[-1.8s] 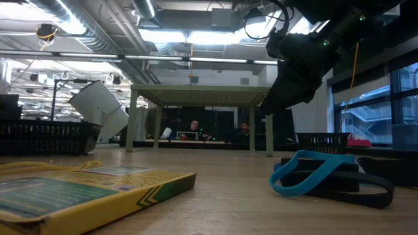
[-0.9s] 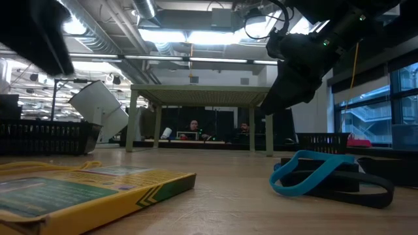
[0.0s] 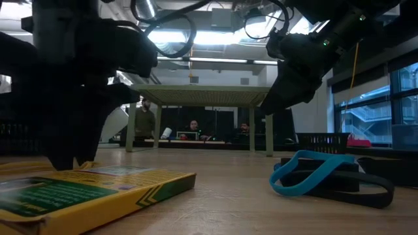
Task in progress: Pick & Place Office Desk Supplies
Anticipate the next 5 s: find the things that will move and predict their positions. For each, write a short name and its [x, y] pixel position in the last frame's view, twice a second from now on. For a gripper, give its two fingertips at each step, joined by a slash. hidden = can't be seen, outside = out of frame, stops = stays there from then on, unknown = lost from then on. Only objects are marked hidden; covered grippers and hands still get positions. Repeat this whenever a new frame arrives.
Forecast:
yellow rubber band: [44, 168] [51, 160] hidden hidden hidden hidden hidden hidden hidden hidden hidden
robot's left gripper: [85, 173]/[68, 178] [93, 150]/[93, 150] outside outside outside outside outside outside outside outside [7, 126]/outside

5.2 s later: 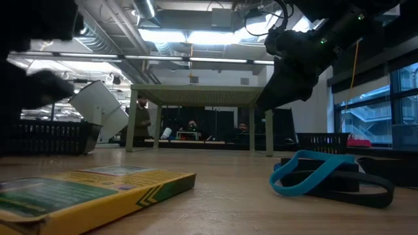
robot's left gripper: outside outside outside [104, 97]/[104, 97] [184, 2]/[184, 2] outside outside outside outside outside outside

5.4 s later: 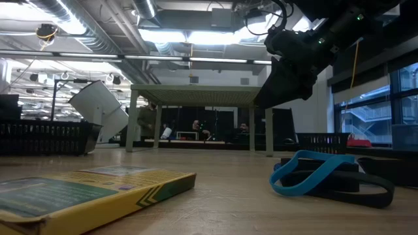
yellow Crayola crayon box: [85, 195] [85, 195] [85, 195] [85, 195] [85, 195] [85, 195] [87, 195] [104, 172] [159, 65] [185, 4] [183, 30]
robot's left gripper: outside outside outside [49, 31]/[31, 19] [33, 99]/outside outside outside outside outside outside outside

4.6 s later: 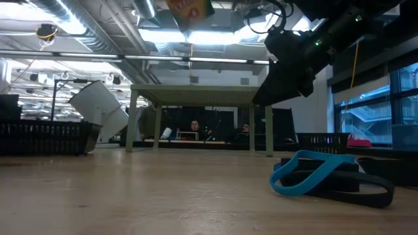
yellow Crayola crayon box: [188, 5] [182, 36] [84, 89] [64, 101] [44, 114] [50, 119] [60, 123] stops
robot's left gripper: outside [168, 11]/[168, 11] [85, 65]/[85, 65] [47, 82]/[47, 82] [50, 91]/[50, 92] [64, 86]/[65, 90] [90, 83]/[92, 87] [159, 61]/[160, 59] [156, 60]/[156, 57] [156, 74]/[156, 72] [157, 73]/[157, 70]
robot's right gripper: [253, 103]/[259, 106] [254, 103]/[259, 106] [254, 103]/[259, 106] [253, 103]/[259, 106] [253, 103]/[259, 106] [253, 103]/[259, 106] [253, 103]/[259, 106] [285, 95]/[279, 105] [350, 84]/[323, 96] [306, 148]/[290, 149] [277, 175]/[268, 170]

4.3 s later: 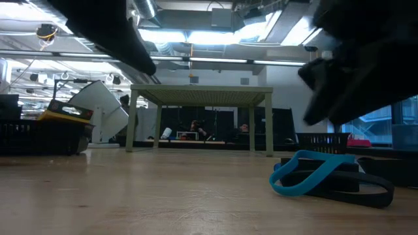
blue coiled ring: [286, 168] [282, 166] [278, 165] [274, 164] [270, 122] [266, 80] [263, 38] [298, 82] [324, 118] [318, 126] [320, 133]
robot's left gripper: [154, 73]/[154, 71] [157, 73]/[157, 70] [157, 73]/[157, 70] [157, 72]/[157, 70] [163, 66]/[165, 64] [166, 61]/[169, 60] [165, 62]/[168, 61] [165, 62]/[168, 61] [165, 62]/[168, 61] [165, 62]/[168, 61] [163, 66]/[167, 63]
robot's right gripper: [326, 125]/[304, 125] [287, 174]/[276, 170] [275, 178]/[271, 175] [275, 165]/[274, 164] [250, 37]/[250, 37] outside [263, 33]/[263, 33] [306, 81]/[306, 81] [324, 115]/[326, 114] [315, 119]/[327, 115] [318, 128]/[325, 126]

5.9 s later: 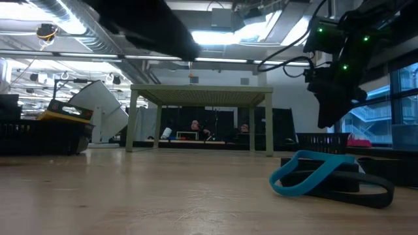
light blue rubber band: [308, 172] [308, 172] [309, 171] [307, 163] [292, 144] [304, 137] [307, 137] [306, 157] [297, 163] [295, 166] [280, 136]
small black box: [320, 175] [320, 175] [320, 175] [320, 171] [323, 154] [328, 138] [327, 138] [312, 156] [303, 165] [299, 169] [293, 163]
black rubber band: [338, 187] [338, 187] [338, 187] [338, 187] [338, 187] [338, 187] [338, 187] [337, 188] [337, 188] [344, 180] [344, 180]
robot's left gripper: [198, 58]/[199, 53] [278, 97]/[282, 87] [311, 137]/[315, 131] [310, 168]/[314, 166] [319, 135]/[320, 134] [317, 130]/[319, 127] [320, 123]/[324, 118] [318, 124]/[322, 120] [324, 117]/[324, 117] [298, 166]/[295, 165] [287, 172]/[285, 174]
robot's right gripper: [320, 128]/[327, 128] [315, 126]/[323, 125] [311, 123]/[319, 123] [311, 123]/[319, 123] [311, 123]/[319, 123] [310, 123]/[318, 122] [310, 123]/[318, 122] [310, 123]/[318, 122] [310, 123]/[318, 122] [306, 121]/[314, 121] [305, 121]/[313, 121]

